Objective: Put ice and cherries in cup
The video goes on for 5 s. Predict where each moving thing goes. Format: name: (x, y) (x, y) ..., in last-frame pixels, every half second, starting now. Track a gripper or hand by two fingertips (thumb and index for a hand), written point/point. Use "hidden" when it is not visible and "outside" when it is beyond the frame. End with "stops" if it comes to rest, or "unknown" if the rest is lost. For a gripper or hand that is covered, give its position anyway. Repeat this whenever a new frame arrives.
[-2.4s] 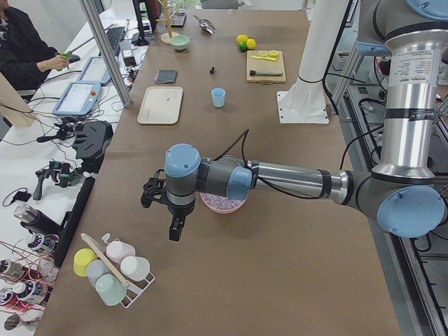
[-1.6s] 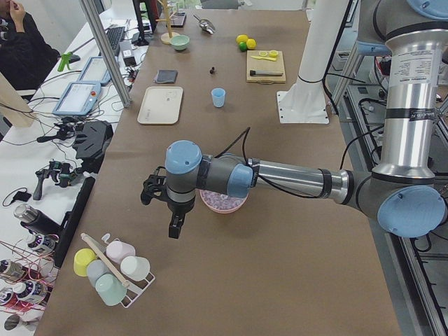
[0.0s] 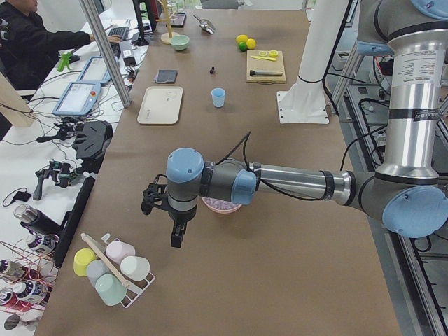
human hand: (115, 39)/(122, 36) (83, 43)/(90, 41) (62, 47)/(69, 45) (67, 52)/(74, 51) (71, 56)/(79, 57) (71, 56)/(79, 57) (71, 56)/(79, 57) (71, 55)/(78, 56) (69, 54)/(76, 56) (54, 66)/(58, 65) outside
robot's left gripper: (178, 244)/(185, 219) (174, 233)/(182, 209) (187, 234)/(193, 209) (182, 238)/(189, 213) (183, 243)/(187, 218) (184, 242)/(190, 217) (186, 244)/(193, 219) (191, 210)/(198, 187) (205, 190)/(213, 171) (210, 185)/(220, 168) (210, 188)/(220, 172)

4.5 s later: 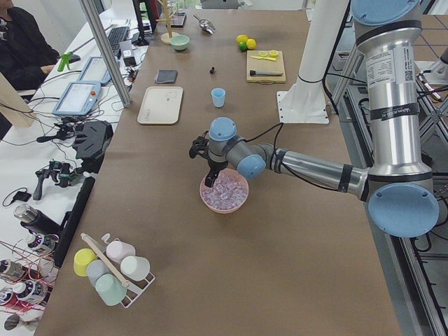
clear ice cube: (212, 191) (212, 191) (212, 191) (212, 191) (212, 191) (212, 191) (211, 190) (210, 187) (209, 185) (205, 168) (197, 134)
robot's left gripper: (211, 185)/(220, 169) (210, 188)/(220, 172) (209, 192)/(219, 176) (209, 193)/(219, 178) (212, 194)/(221, 178) (213, 193)/(222, 179) (216, 191)/(220, 183) (217, 190)/(220, 185) (219, 186)/(221, 182) (205, 179)/(208, 174) (190, 144)/(193, 139)

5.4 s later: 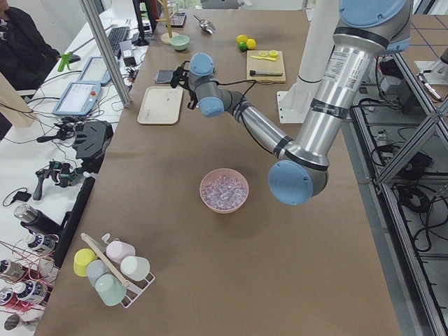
clear ice cube: (191, 108) (203, 98) (214, 87) hidden hidden hidden hidden hidden hidden hidden hidden
robot's left gripper: (194, 106)/(196, 101) (211, 87)/(213, 83) (214, 87)/(215, 84) (214, 89)/(215, 85) (210, 96)/(215, 82) (206, 117)/(213, 103) (214, 161)/(222, 147) (219, 187)/(223, 170) (219, 193)/(216, 176) (211, 195)/(209, 179) (214, 197)/(211, 182)

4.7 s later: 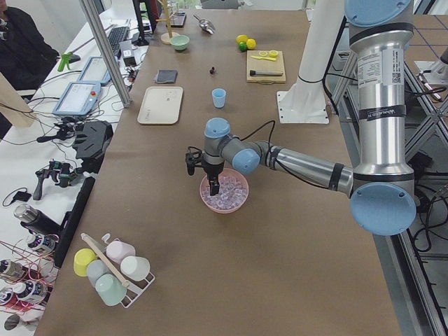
clear ice cube: (220, 204) (220, 204) (220, 204) (220, 204) (220, 204) (220, 204) (220, 204) (216, 199) (208, 188) (198, 166) (191, 120)
robot's left gripper: (212, 195)/(209, 180) (215, 199)/(213, 184) (217, 203)/(214, 188) (221, 204)/(219, 189) (222, 206)/(220, 191) (220, 208)/(218, 193) (219, 207)/(218, 197) (219, 205)/(218, 200) (212, 199)/(211, 193) (194, 169)/(195, 164) (187, 111)/(189, 107)

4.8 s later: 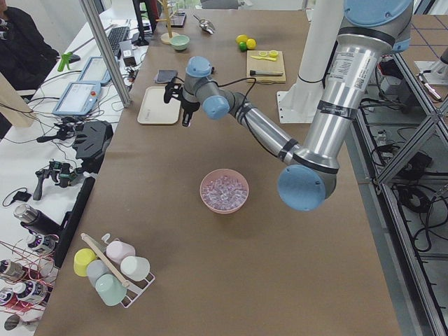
clear ice cube: (186, 125) (201, 109) (216, 93) hidden hidden hidden hidden hidden hidden hidden hidden
robot's left gripper: (185, 129)/(187, 124) (200, 94)/(202, 90) (219, 89)/(220, 85) (215, 93)/(216, 89) (216, 94)/(218, 85) (209, 96)/(214, 83) (199, 131)/(209, 119) (208, 174)/(218, 160) (210, 199)/(218, 183) (213, 199)/(220, 183) (218, 198)/(223, 182)

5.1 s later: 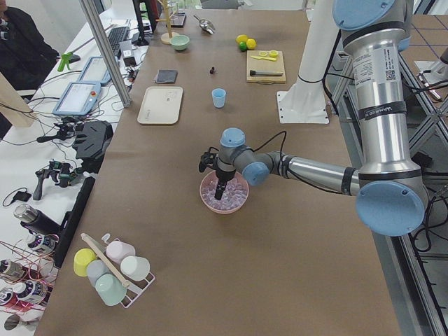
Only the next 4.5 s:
clear ice cube: (222, 201) (222, 201) (222, 201) (222, 201) (222, 201) (222, 198) (222, 192) (220, 167) (217, 136) (214, 105)
robot's left gripper: (218, 199)/(224, 183) (219, 202)/(225, 188) (221, 204)/(226, 192) (222, 203)/(226, 193) (222, 203)/(226, 193) (223, 200)/(226, 194) (223, 193)/(225, 187) (209, 174)/(212, 168) (191, 122)/(194, 116) (207, 96)/(209, 91)

